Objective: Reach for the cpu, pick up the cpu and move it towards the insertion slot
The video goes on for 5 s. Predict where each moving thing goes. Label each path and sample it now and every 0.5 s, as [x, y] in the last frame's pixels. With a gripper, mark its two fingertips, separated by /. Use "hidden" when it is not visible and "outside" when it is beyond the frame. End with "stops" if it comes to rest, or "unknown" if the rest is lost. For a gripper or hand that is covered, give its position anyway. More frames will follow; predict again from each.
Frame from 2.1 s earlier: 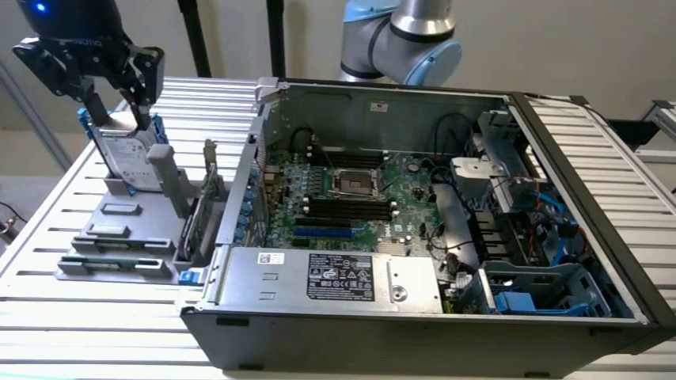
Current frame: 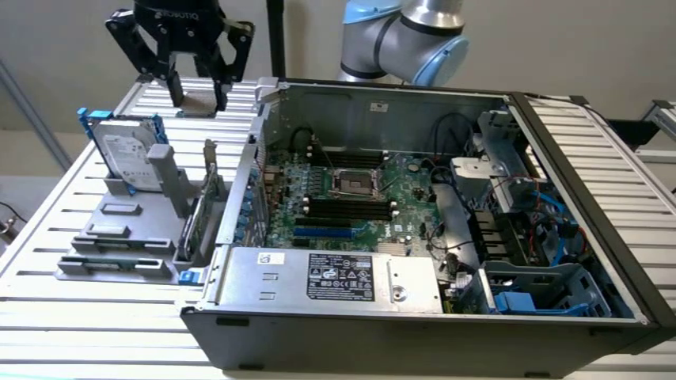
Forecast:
square silver CPU: [199, 104] [218, 103] [238, 101] [258, 100] [278, 100] [296, 101] [313, 103] [331, 105] [346, 106] [355, 104] [362, 104]
gripper: [219, 107]/[181, 104] [239, 105]/[201, 102] [258, 104]/[221, 101] [277, 104]/[240, 101] [295, 104]/[259, 101] [313, 105]/[277, 102] [331, 107]/[296, 104] [347, 108]/[314, 106] [361, 109]/[328, 107] [370, 108]/[339, 105] [377, 107]/[347, 104]

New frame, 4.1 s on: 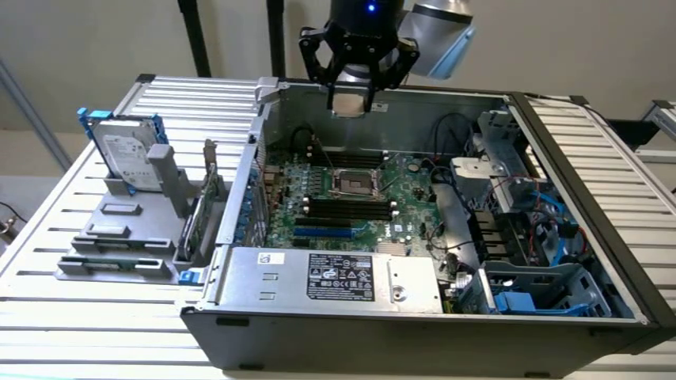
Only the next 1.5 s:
square silver CPU: [349, 106] [357, 104] [363, 104] [368, 106]
gripper: [363, 109]/[331, 107] [372, 108]/[340, 105] [378, 106]/[348, 104] [381, 108]/[352, 106]

